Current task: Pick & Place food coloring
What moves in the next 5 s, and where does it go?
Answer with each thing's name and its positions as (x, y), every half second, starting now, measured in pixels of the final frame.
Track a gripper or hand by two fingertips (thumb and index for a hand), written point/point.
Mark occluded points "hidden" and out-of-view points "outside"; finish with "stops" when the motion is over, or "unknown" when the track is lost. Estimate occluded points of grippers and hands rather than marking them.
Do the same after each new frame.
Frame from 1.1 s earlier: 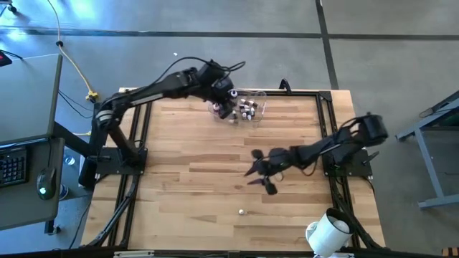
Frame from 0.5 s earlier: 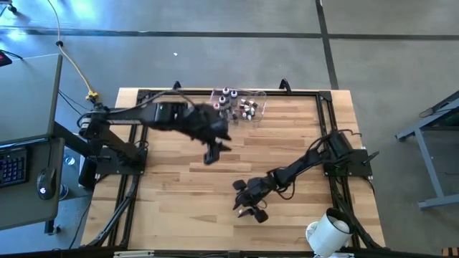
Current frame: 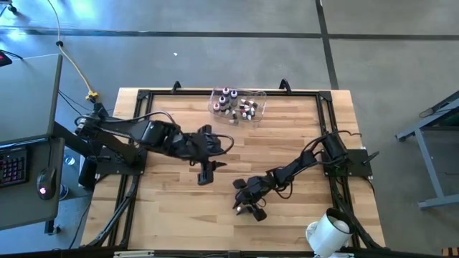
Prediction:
small white-capped food coloring bottle: (239, 210) (233, 196) (239, 147) (244, 108) stops
robot's left gripper: (226, 153)/(227, 164) (220, 152)/(222, 162) (216, 151)/(218, 161) (213, 142)/(217, 151) (182, 131)/(189, 139) (171, 149)/(175, 157) (179, 155)/(181, 164) (181, 162)/(181, 172) (177, 157)/(177, 167) (176, 158)/(175, 168) (176, 161)/(175, 171)
robot's right gripper: (239, 215)/(235, 209) (231, 205)/(229, 202) (237, 116)/(238, 113) (241, 107)/(243, 103) (252, 108)/(253, 101) (297, 120)/(298, 112) (284, 137)/(284, 130) (288, 145)/(288, 138) (288, 150)/(287, 143) stops

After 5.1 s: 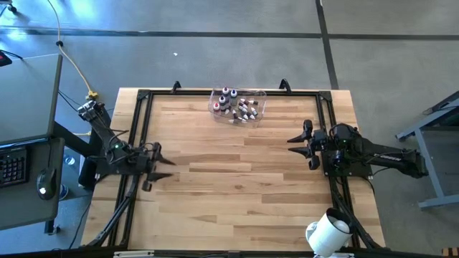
human hand: outside outside outside outside outside outside outside outside outside (19, 196)/(29, 181) (28, 186)/(37, 172)

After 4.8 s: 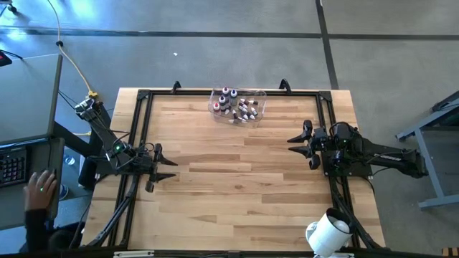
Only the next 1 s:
human hand: (25, 188)/(35, 173) (33, 183)/(41, 171) (33, 183)/(41, 171)

